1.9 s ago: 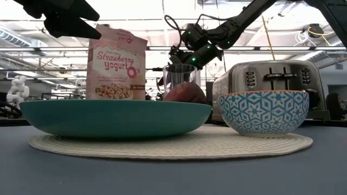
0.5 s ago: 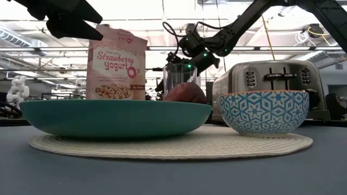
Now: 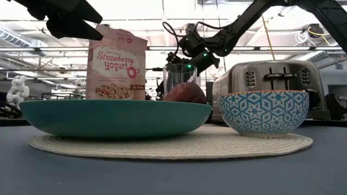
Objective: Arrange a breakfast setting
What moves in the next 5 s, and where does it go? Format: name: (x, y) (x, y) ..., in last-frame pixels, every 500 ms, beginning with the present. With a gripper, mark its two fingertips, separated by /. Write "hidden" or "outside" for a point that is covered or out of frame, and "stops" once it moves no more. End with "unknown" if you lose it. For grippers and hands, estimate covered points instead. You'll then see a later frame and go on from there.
robot's right gripper: (160, 90)/(164, 92) (160, 90)/(163, 92) (160, 90)/(162, 91) (161, 89)/(162, 89) (162, 86)/(163, 86) (163, 87)/(164, 88) (164, 89)/(167, 90) (164, 90)/(169, 93) (168, 89)/(174, 90) (166, 90)/(173, 91) (162, 92)/(168, 94)

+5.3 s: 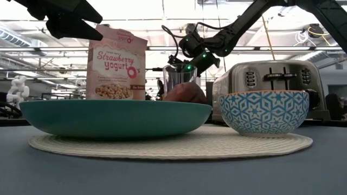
spoon with pale teal handle: (165, 101) (165, 101) (165, 100) (165, 100) (165, 100) (170, 84) (182, 50) (218, 15) (247, 5) (271, 21) (296, 53)
robot's left gripper: (103, 38)/(101, 21) (102, 38)/(101, 21) (102, 38)/(101, 21) (102, 38)/(101, 21) (102, 38)/(101, 21) (102, 38)/(101, 21) (102, 38)/(101, 21) (109, 25)/(111, 11) (101, 23)/(100, 15) (97, 37)/(92, 27) (99, 48)/(94, 38)
robot's right gripper: (162, 92)/(168, 94) (162, 92)/(168, 94) (164, 93)/(167, 94) (165, 94)/(166, 94) (165, 94)/(165, 94) (166, 81)/(166, 81) (176, 47)/(176, 47) (204, 6)/(204, 6) outside (248, 10)/(248, 10) (267, 45)/(267, 45)

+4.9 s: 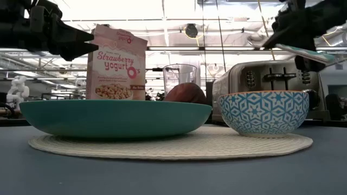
spoon with pale teal handle: (293, 50) (306, 64) (315, 97) (319, 113) (320, 122) (320, 127) (320, 131) stops
robot's left gripper: (99, 47)/(94, 37) (98, 53)/(93, 44) (98, 55)/(91, 47) (98, 55)/(91, 47) (98, 55)/(91, 47) (98, 55)/(92, 46) (98, 55)/(92, 46) (98, 55)/(92, 46) (98, 53)/(92, 45) stops
robot's right gripper: (262, 41)/(262, 41) (277, 56)/(277, 56) (289, 89)/(289, 89) (297, 107)/(297, 107) (300, 117)/(300, 117) (297, 118)/(304, 124) (297, 115)/(310, 126) (300, 84)/(311, 97) outside/(280, 9) outside (273, 22)/(268, 26)

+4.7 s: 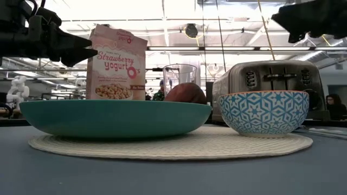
robot's left gripper: (98, 52)/(92, 44) (98, 53)/(92, 43) (98, 53)/(92, 43) (98, 63)/(94, 55) (98, 62)/(94, 55) (96, 75)/(91, 68) stops
robot's right gripper: (278, 5)/(272, 12) (272, 31)/(268, 35) (269, 42)/(266, 46) (268, 48)/(265, 51) stops

